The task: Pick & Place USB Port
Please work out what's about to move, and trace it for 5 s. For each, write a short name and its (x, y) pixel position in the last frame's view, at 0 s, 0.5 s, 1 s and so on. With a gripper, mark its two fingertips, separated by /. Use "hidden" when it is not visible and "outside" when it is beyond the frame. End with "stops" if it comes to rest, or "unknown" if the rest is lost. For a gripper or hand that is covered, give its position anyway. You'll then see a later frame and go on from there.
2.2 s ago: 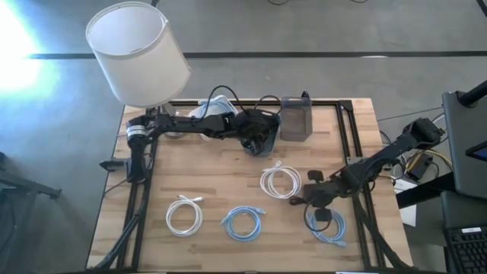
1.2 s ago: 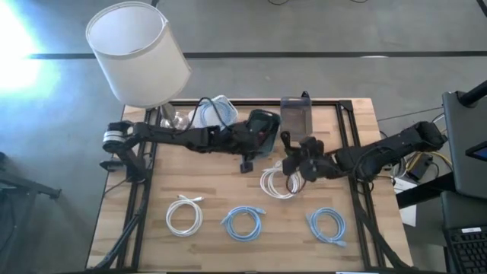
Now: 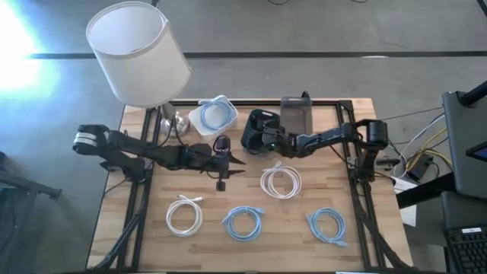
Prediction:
black cable bundle: (257, 124) (258, 129) (260, 134) stops
coiled white cable: (281, 181) (281, 181) (281, 181) (281, 181) (282, 181) (281, 180) (272, 182) (276, 170) (283, 145) (289, 120) (295, 108)
robot's right gripper: (252, 130)/(254, 129) (254, 132)/(260, 129) (257, 148)/(263, 142) (269, 182)/(273, 175) (281, 179)/(285, 173) (288, 177)/(292, 172) (279, 173)/(279, 173) (284, 160)/(284, 160) (294, 138)/(294, 138) (298, 116)/(298, 116) (305, 111)/(305, 111)

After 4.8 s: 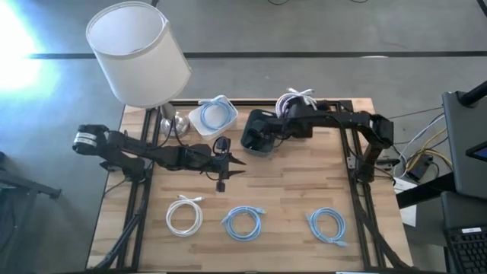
coiled white cable: (295, 107) (294, 111) (295, 119) stops
coiled blue cable: (326, 226) (326, 226) (326, 226) (326, 226) (326, 226) (326, 226) (326, 226) (326, 226) (316, 219) (305, 212) (294, 200)
robot's right gripper: (308, 107)/(308, 107) (305, 112)/(305, 112) (305, 111)/(309, 110) (301, 122)/(303, 120) (284, 144)/(286, 143) (299, 183)/(304, 181) (322, 210)/(326, 206) (324, 214)/(328, 208) (328, 215)/(331, 210) (321, 216)/(321, 216) (294, 184)/(294, 184)

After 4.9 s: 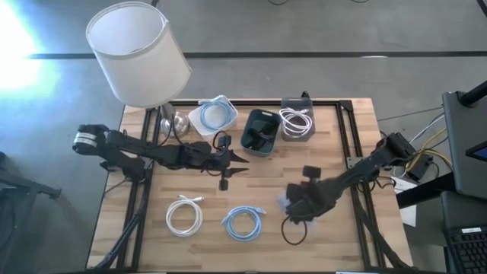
coiled blue cable: (297, 206) (281, 173) (268, 147) (265, 147) (262, 147) (257, 144) (250, 139) (243, 133) (235, 122) (227, 111) (222, 108)
robot's left gripper: (248, 161)/(248, 167) (247, 165)/(247, 171) (252, 165)/(252, 171) (252, 161)/(253, 167) (251, 158)/(252, 163) (252, 158)/(253, 163) (248, 156)/(249, 158) (235, 142)/(236, 145) (232, 127)/(233, 128) (226, 120)/(227, 121) (226, 122)/(227, 123)
robot's right gripper: (301, 191)/(301, 191) (285, 154)/(285, 154) (280, 140)/(280, 140) (278, 140)/(278, 140) (277, 140)/(277, 139) (271, 141)/(272, 141) (270, 144)/(273, 141) (271, 143)/(276, 138) stops

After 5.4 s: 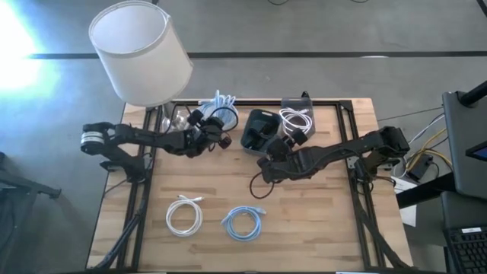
coiled blue cable: (218, 107) (208, 103) (201, 104) (204, 105) (207, 107) (209, 109) (212, 111) stops
robot's left gripper: (219, 118)/(220, 119) (207, 113)/(209, 114) (202, 115)/(204, 116) (202, 115)/(206, 117) (204, 116)/(210, 120) (211, 119)/(217, 123) (209, 119)/(215, 124) (212, 119)/(218, 123) (226, 126)/(230, 132) (238, 142)/(240, 148) (237, 141)/(238, 148)
robot's right gripper: (270, 140)/(274, 136) (270, 140)/(274, 136) (270, 140)/(274, 136) (270, 139)/(274, 136) (270, 138)/(273, 136) (262, 150)/(266, 145) (261, 150)/(265, 145) (261, 150)/(265, 145) (260, 156)/(262, 152) (251, 182)/(252, 175) (253, 204)/(252, 197)

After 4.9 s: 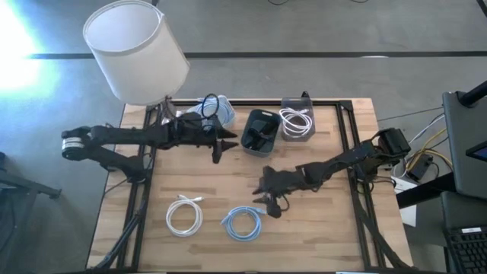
coiled blue cable: (243, 223) (243, 223) (241, 224) (247, 221) (247, 222) (245, 214) (245, 207) (246, 199) (246, 193) (247, 190) (252, 170)
robot's left gripper: (237, 135)/(238, 142) (242, 159)/(242, 167) (242, 170)/(241, 178) (241, 170)/(241, 178) (240, 171)/(239, 179) (239, 172)/(239, 180) (240, 176)/(241, 183) (242, 179)/(243, 185) (243, 179)/(244, 185) (243, 175)/(244, 177) (246, 164)/(247, 166)
robot's right gripper: (253, 202)/(253, 195) (251, 205)/(251, 199) (250, 209)/(250, 203) (253, 207)/(254, 201) (254, 212)/(254, 206) (252, 199)/(252, 198) (255, 180)/(256, 179) (255, 181)/(255, 181) (254, 176)/(254, 175) (253, 176)/(254, 173) (253, 174)/(256, 167)

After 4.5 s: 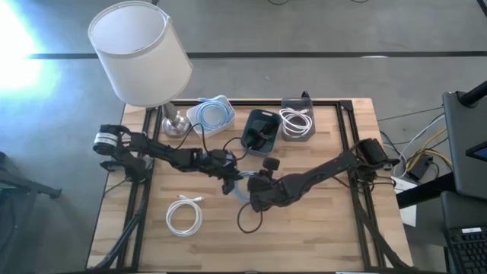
coiled blue cable: (247, 190) (252, 170) (252, 151) (235, 135) (222, 121) (222, 119) (221, 116) (220, 114) stops
robot's left gripper: (243, 175)/(244, 177) (246, 164)/(247, 166) (242, 144)/(243, 146) (220, 133)/(221, 135) (212, 118)/(214, 119) (210, 113)/(212, 115) (210, 114)/(212, 115) (212, 117)/(213, 118) (211, 114)/(213, 116) stops

